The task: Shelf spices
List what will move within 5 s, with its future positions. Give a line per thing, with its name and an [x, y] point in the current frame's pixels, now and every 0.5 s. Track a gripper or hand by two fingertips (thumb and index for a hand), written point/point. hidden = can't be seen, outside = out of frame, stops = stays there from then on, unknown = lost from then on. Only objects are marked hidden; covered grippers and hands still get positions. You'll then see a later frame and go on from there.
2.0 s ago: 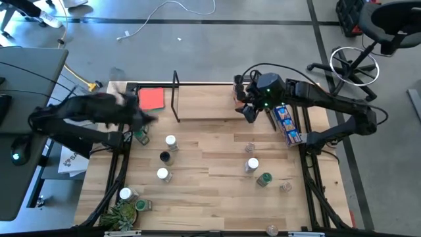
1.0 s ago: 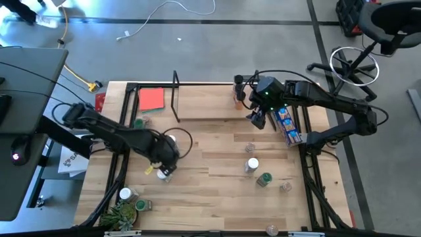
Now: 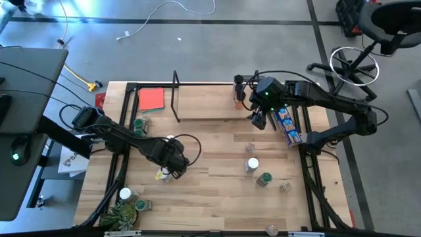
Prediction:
black-capped spice jar with blue label: hidden hidden hidden hidden [212, 144] [210, 144] hidden [219, 148] [222, 129] [222, 119] [222, 116]
robot's left gripper: [171, 158]/[175, 163] [175, 158]/[177, 162] [192, 149]/[194, 156] [196, 138]/[199, 145] [200, 138]/[204, 144] [205, 139]/[212, 145] [210, 143]/[218, 149] [210, 148]/[214, 153] [216, 135]/[220, 141] [219, 117]/[222, 124] [219, 116]/[223, 123]
robot's right gripper: [247, 118]/[251, 108] [249, 119]/[252, 109] [252, 119]/[255, 108] [253, 121]/[255, 111] [232, 136]/[234, 127] [254, 137]/[260, 128] [272, 132]/[277, 121] [271, 127]/[276, 117] [259, 137]/[259, 126] [235, 115]/[237, 106] [227, 117]/[227, 106]

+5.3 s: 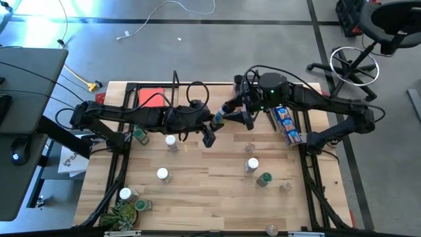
black-capped spice jar with blue label: [221, 115] [221, 114] [236, 113] hidden hidden hidden hidden hidden hidden hidden hidden
robot's left gripper: [220, 116]/[224, 123] [219, 117]/[224, 125] [204, 118]/[210, 127] stops
robot's right gripper: [223, 117]/[223, 107] [224, 114]/[224, 107] [242, 111]/[245, 104] [240, 110]/[244, 104] [239, 112]/[244, 105] [237, 108]/[242, 102] [236, 109]/[243, 101] [236, 108]/[243, 101] [239, 105]/[246, 98] [238, 129]/[240, 125] [238, 123]/[239, 122]

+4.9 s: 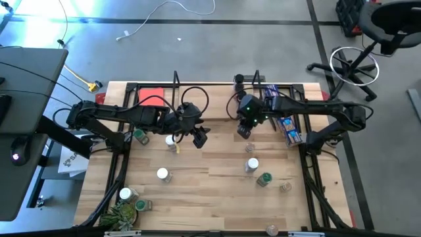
white-capped spice jar with white barcode label: [251, 165] [251, 165] [251, 165] [251, 165] [251, 165] [251, 165] [251, 165] [251, 165] [251, 164] [251, 156] [251, 151]
small clear shaker: [250, 147] [250, 147] [250, 147] [250, 147] [250, 147] [250, 147] [250, 147] [250, 147] hidden hidden [247, 122]
robot's left gripper: [204, 121]/[210, 129] [204, 121]/[210, 129] [204, 121]/[210, 129] [204, 121]/[210, 129] [206, 119]/[212, 127] [207, 112]/[213, 120] [207, 113]/[213, 121] [207, 117]/[210, 127] stops
robot's right gripper: [238, 126]/[239, 124] [236, 118]/[238, 116] [237, 118]/[238, 117] [244, 113]/[245, 112] [254, 119]/[255, 117] [268, 133]/[269, 131] [272, 164]/[271, 156] [258, 170]/[258, 158] [253, 170]/[251, 158] [255, 168]/[254, 156] [271, 174]/[270, 161]

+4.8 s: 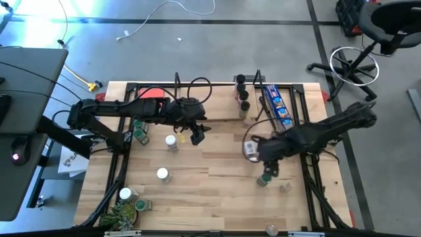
white-capped glass spice jar: [172, 143] [172, 143] [172, 143] [172, 143] [172, 143] [187, 137] [207, 129] [218, 105] hidden hidden hidden
black camera: hidden hidden hidden hidden hidden hidden hidden [210, 230] [214, 225] stops
robot's left gripper: [207, 118]/[211, 128] [206, 119]/[209, 129] [167, 137]/[171, 146] [162, 138]/[165, 151] [171, 136]/[174, 148] [174, 142]/[176, 149] [198, 128]/[200, 136] [218, 94]/[220, 102] [217, 85]/[218, 93] [220, 85]/[221, 93] [220, 83]/[221, 94]
robot's right gripper: [264, 164]/[267, 153] [271, 181]/[274, 170] [266, 173]/[271, 162] [268, 170]/[272, 159] [267, 170]/[272, 160] [267, 170]/[272, 160] [276, 167]/[280, 156] [280, 154]/[286, 145] [277, 154]/[285, 147] stops

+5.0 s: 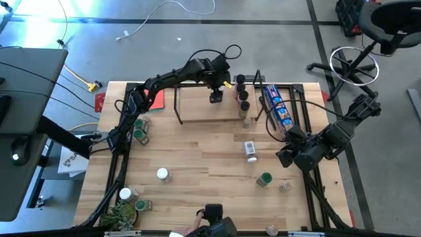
white-capped glass spice jar: hidden hidden hidden hidden [219, 93] [219, 93] [224, 92] [229, 89] stops
black camera: [216, 223] [216, 223] [215, 223] [215, 224] [212, 224] [208, 227] [212, 226] [214, 223] [215, 222] stops
hand on the left: [201, 213]/[210, 217] [202, 215]/[211, 218] [201, 215]/[211, 218] [201, 215]/[210, 218] [198, 217]/[206, 223] outside outside outside outside [208, 221]/[216, 219] [208, 221]/[216, 219]
robot's left gripper: [220, 83]/[221, 94] [222, 83]/[222, 94] [222, 84]/[223, 95] [222, 81]/[223, 93] [221, 80]/[222, 92] [211, 96]/[212, 104] [220, 94]/[222, 99] [224, 87]/[226, 92] [224, 79]/[226, 84] [230, 81]/[231, 85] [230, 83]/[231, 85]

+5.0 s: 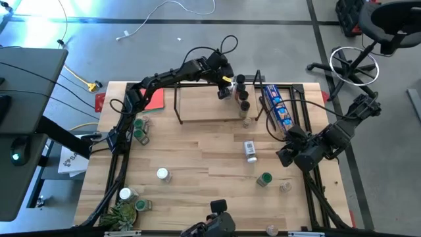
black camera: [218, 221] [218, 219] [219, 219] [219, 219] [219, 220] [218, 227] hidden [207, 227] [212, 224] [218, 220] [220, 221]
hand on the left: [209, 221]/[216, 219] [208, 218]/[217, 216] [210, 217]/[218, 215] [211, 217]/[219, 215] [211, 217]/[219, 215] outside outside outside outside [206, 212]/[214, 214] [207, 213]/[216, 215]
robot's left gripper: [231, 83]/[231, 84] [230, 81]/[230, 81] [232, 80]/[232, 80] [232, 80]/[232, 80] [233, 76]/[233, 77] [234, 71]/[234, 72] [235, 100]/[235, 101] [228, 95]/[230, 98] [227, 74]/[231, 84] stops
robot's right gripper: [277, 153]/[285, 147] [277, 153]/[285, 147] [277, 153]/[285, 147] [276, 153]/[284, 148] [276, 153]/[284, 148] [277, 154]/[284, 147] [278, 158]/[283, 149] [280, 148]/[285, 139] [277, 142]/[283, 135] stops

